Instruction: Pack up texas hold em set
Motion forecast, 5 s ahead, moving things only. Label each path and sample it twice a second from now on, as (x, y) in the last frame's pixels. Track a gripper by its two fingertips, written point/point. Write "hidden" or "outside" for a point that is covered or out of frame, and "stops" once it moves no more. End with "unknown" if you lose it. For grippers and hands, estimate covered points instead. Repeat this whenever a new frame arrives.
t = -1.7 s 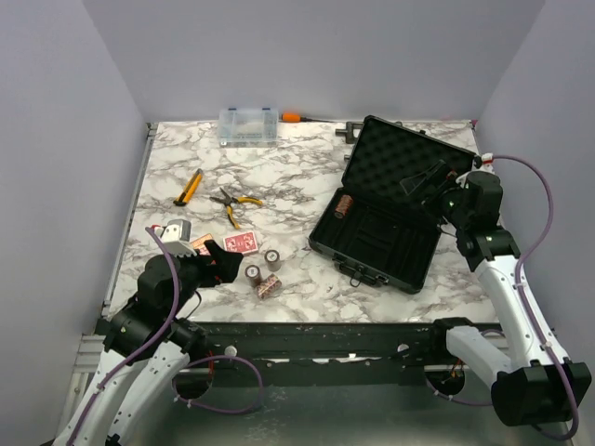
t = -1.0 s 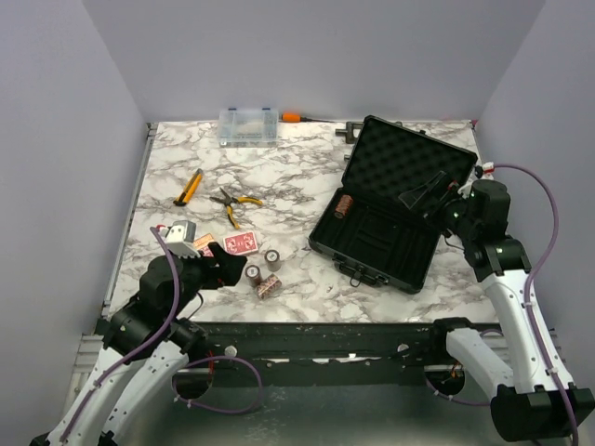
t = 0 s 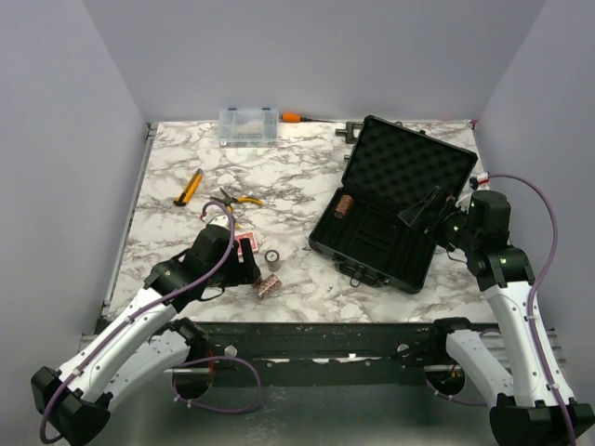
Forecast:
brown poker chip stack: (253, 275) hidden hidden hidden hidden (258, 277) (261, 279) (257, 293) (268, 289) (283, 280) (299, 263)
red-white poker chip stack: (269, 286) (269, 286) (269, 286) (269, 286) (269, 287) (270, 289) (275, 294) (279, 298) stops
robot's left gripper: (234, 274)/(259, 271) (238, 281)/(261, 277) (241, 280)/(262, 277) (243, 276)/(262, 274) (249, 271)/(262, 271) (250, 272)/(263, 272) (251, 274)/(263, 275) (248, 290)/(259, 292) (250, 291)/(261, 293) (274, 272)/(284, 275) (290, 253)/(299, 257)
robot's right gripper: (402, 213)/(426, 229) (399, 219)/(423, 235) (397, 221)/(421, 237) (394, 221)/(419, 238) (393, 220)/(418, 237) (392, 220)/(416, 237) (384, 225)/(406, 238) (381, 205)/(398, 223) (319, 202)/(342, 207) (336, 223)/(351, 209) (324, 242)/(331, 222)

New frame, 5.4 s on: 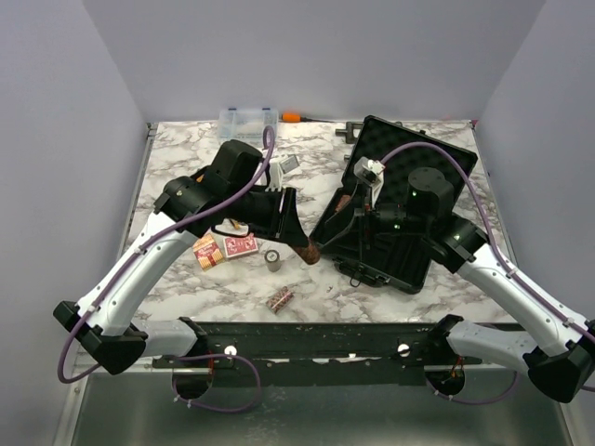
brown poker chip stack: (306, 250) (311, 247) (312, 244) (313, 242) (312, 242) (312, 238) (315, 228) (325, 226) hidden hidden hidden
robot's left gripper: (297, 241)/(307, 243) (301, 238)/(312, 239) (303, 238)/(313, 238) (305, 236)/(315, 235) (305, 235)/(315, 235) (295, 229)/(314, 229) (250, 228)/(278, 227) (220, 253)/(249, 253) (210, 257)/(240, 256) (207, 253)/(237, 252) (208, 252)/(237, 252)
robot's right gripper: (320, 249)/(325, 225) (314, 259)/(316, 231) (309, 257)/(313, 231) (307, 254)/(311, 235) (307, 251)/(310, 238) (307, 252)/(310, 240) (309, 240)/(317, 233) (317, 235)/(329, 237) (321, 247)/(333, 251) (315, 242)/(327, 247) (317, 239)/(329, 244)

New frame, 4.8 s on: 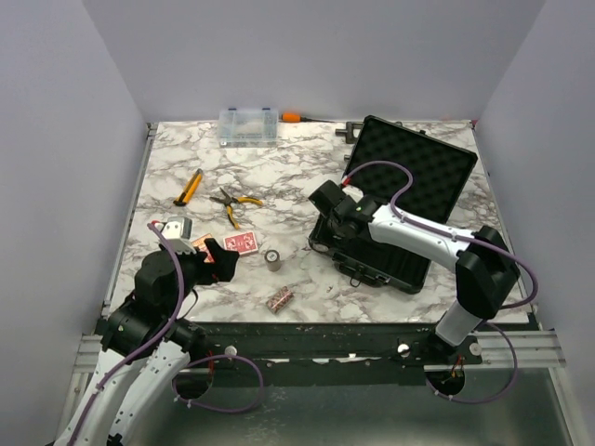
robot's right gripper: (315, 240)/(327, 244) (321, 222)/(332, 228) (322, 220)/(333, 227) (323, 228)/(333, 235) (324, 226)/(334, 233) (325, 222)/(336, 229) (323, 220)/(339, 230) (323, 215)/(335, 222) (327, 231)/(327, 231) (326, 230)/(326, 230) (325, 222)/(326, 222)

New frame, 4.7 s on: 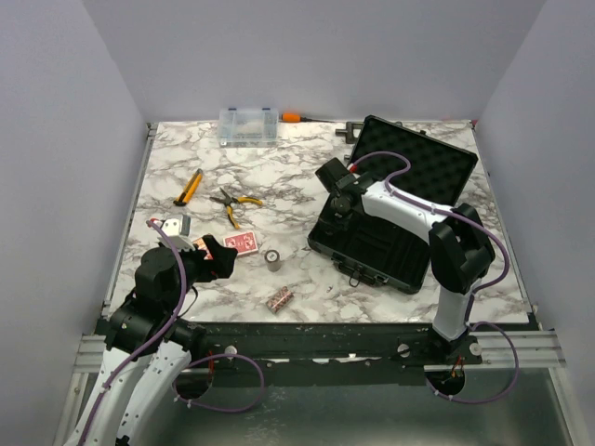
robot's left gripper: (206, 250)/(235, 249) (206, 250)/(235, 249) (206, 251)/(238, 249) (219, 256)/(249, 252) (230, 257)/(258, 254) (243, 259)/(269, 260) (253, 254)/(277, 256) (262, 254)/(281, 256) (263, 257)/(279, 259) stops
robot's right gripper: (325, 227)/(325, 227) (323, 205)/(327, 206) (326, 186)/(351, 195) (351, 191)/(381, 202) (366, 200)/(396, 211) (368, 208)/(399, 219) (368, 213)/(400, 223) (370, 217)/(402, 227) stops

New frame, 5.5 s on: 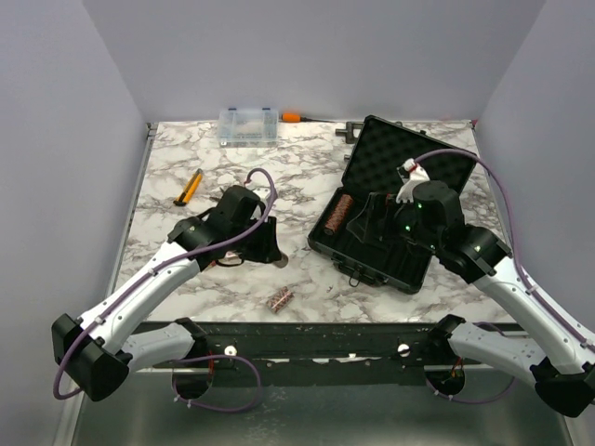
brown poker chip stack: (278, 257) (289, 251) (298, 245) (301, 245) (301, 244) (301, 244) (300, 243) (300, 241) (306, 235) (314, 228) (333, 229)
robot's left gripper: (269, 254)/(279, 256) (280, 246)/(289, 248) (290, 239)/(299, 240) (292, 238)/(301, 240) (291, 240)/(300, 241) (291, 236)/(300, 238) (291, 237)/(300, 239) (272, 233)/(300, 239) (232, 255)/(263, 260) (217, 255)/(248, 258) (217, 258)/(247, 261)
robot's right gripper: (349, 224)/(378, 221) (339, 248)/(358, 225) (335, 254)/(345, 222) (307, 262)/(316, 227) (296, 263)/(306, 229) (292, 259)/(299, 234) (293, 252)/(298, 237) (294, 254)/(300, 240) (297, 242)/(307, 233) (308, 237)/(321, 236) (328, 221)/(340, 224)

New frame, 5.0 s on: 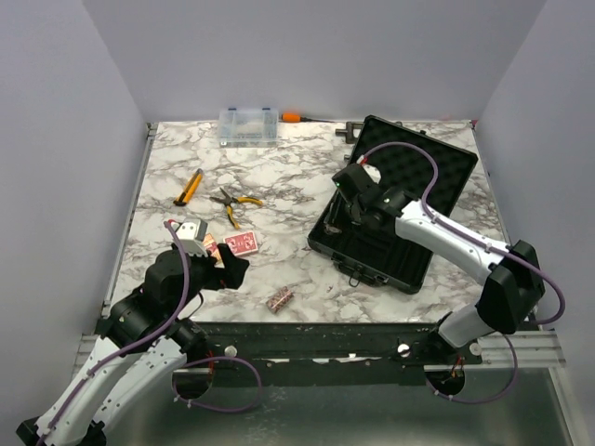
brown poker chip stack: (333, 229) (340, 223) (346, 221) (351, 218) stops
robot's left gripper: (217, 258)/(247, 261) (217, 259)/(247, 261) (215, 260)/(246, 261) (215, 260)/(246, 261) (215, 260)/(246, 261) (215, 260)/(246, 261) (215, 260)/(246, 261) (216, 260)/(246, 261) (215, 259)/(247, 261) (238, 261)/(266, 269) (259, 278)/(281, 287)
robot's right gripper: (328, 221)/(340, 225) (336, 213)/(347, 217) (346, 213)/(357, 218) (348, 216)/(359, 221) (351, 217)/(362, 223) (352, 217)/(362, 223) (348, 209)/(362, 217) (345, 187)/(365, 197) (354, 172)/(383, 187) (359, 188)/(388, 204) (368, 201)/(396, 217)

